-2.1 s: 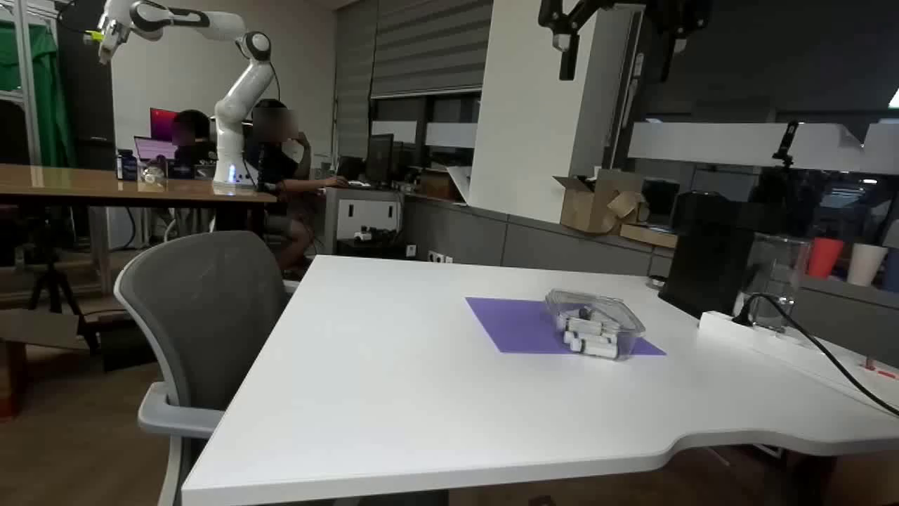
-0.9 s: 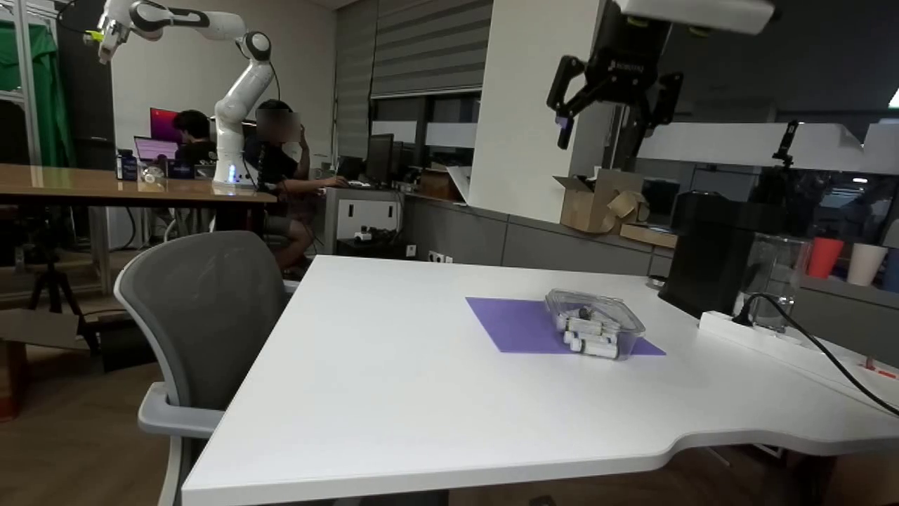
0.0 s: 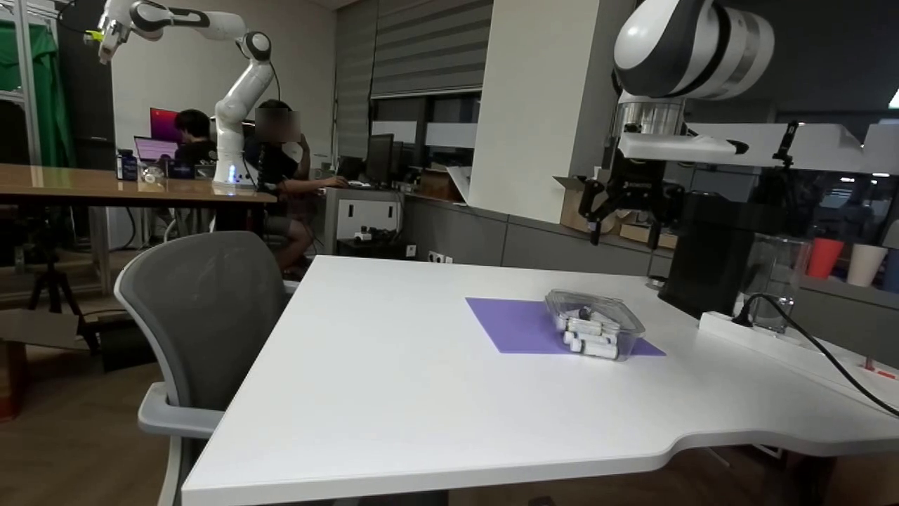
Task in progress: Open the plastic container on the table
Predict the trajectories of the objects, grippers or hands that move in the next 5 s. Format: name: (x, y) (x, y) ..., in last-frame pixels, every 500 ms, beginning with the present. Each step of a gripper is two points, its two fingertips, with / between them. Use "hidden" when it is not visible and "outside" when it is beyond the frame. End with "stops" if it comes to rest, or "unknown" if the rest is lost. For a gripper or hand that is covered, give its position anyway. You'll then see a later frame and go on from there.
gripper: (649, 245)/(596, 242) (650, 245)/(597, 242) (675, 277)/(626, 277) (650, 303)/(606, 294) (631, 304)/(591, 289) (625, 302)/(588, 282) (620, 301)/(584, 277) (611, 295)/(576, 272) (592, 281)/(559, 257) (564, 240)/(535, 213) (531, 224)/(503, 194)

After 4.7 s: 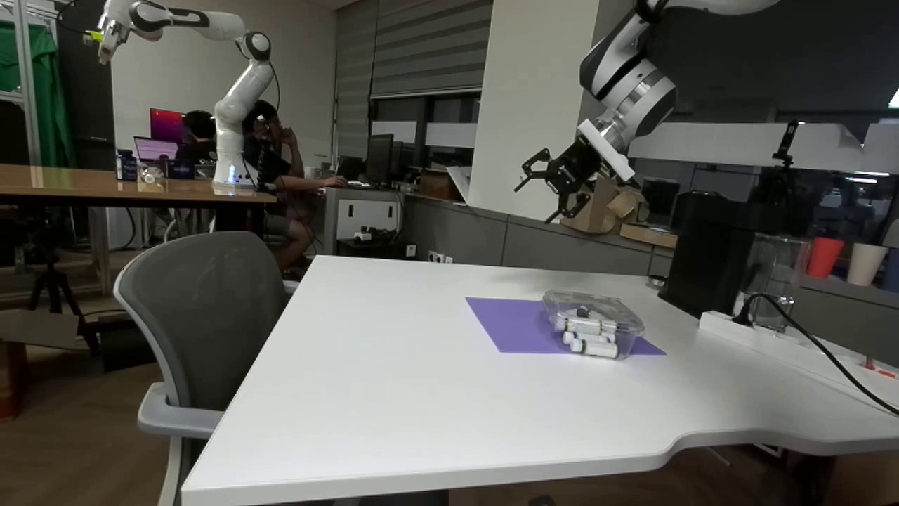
gripper: (545, 223)/(518, 193) (550, 239)/(518, 215) (635, 261)/(596, 251) (660, 284)/(618, 272) (643, 294)/(602, 275) (637, 299)/(598, 276) (627, 304)/(590, 280) (625, 307)/(588, 283) (621, 309)/(585, 286) (618, 305)/(582, 282) (610, 295)/(575, 271)

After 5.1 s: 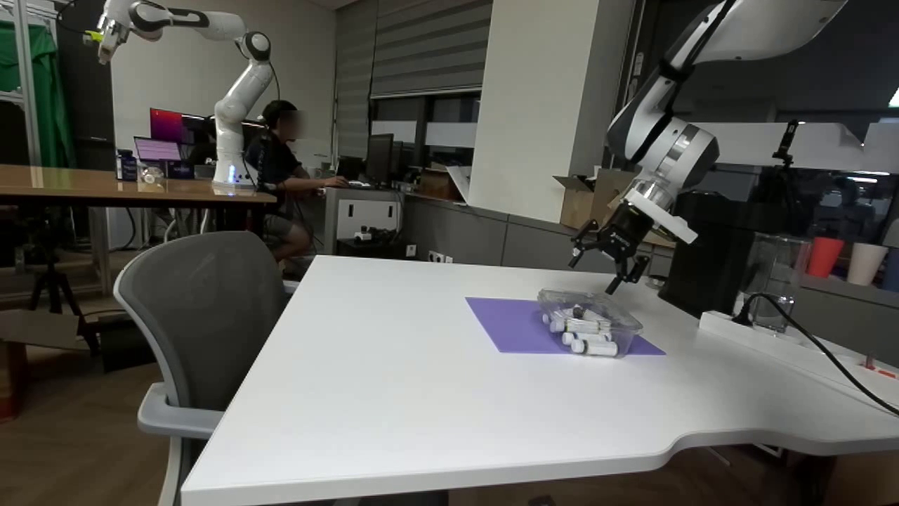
clear plastic container with hinged lid: (589, 322) (589, 322) (589, 322) (589, 322) (589, 322) (589, 319) (589, 316) (587, 305) (576, 302) (549, 323) (549, 323)
gripper: (608, 292)/(573, 269) (619, 292)/(583, 274) (615, 300)/(579, 285) (606, 298)/(572, 283) (601, 295)/(567, 278) (600, 291)/(567, 272) (593, 284)/(561, 261) (584, 262)/(553, 233) (543, 231)/(519, 196) (491, 241)/(467, 202) (547, 237)/(514, 209)

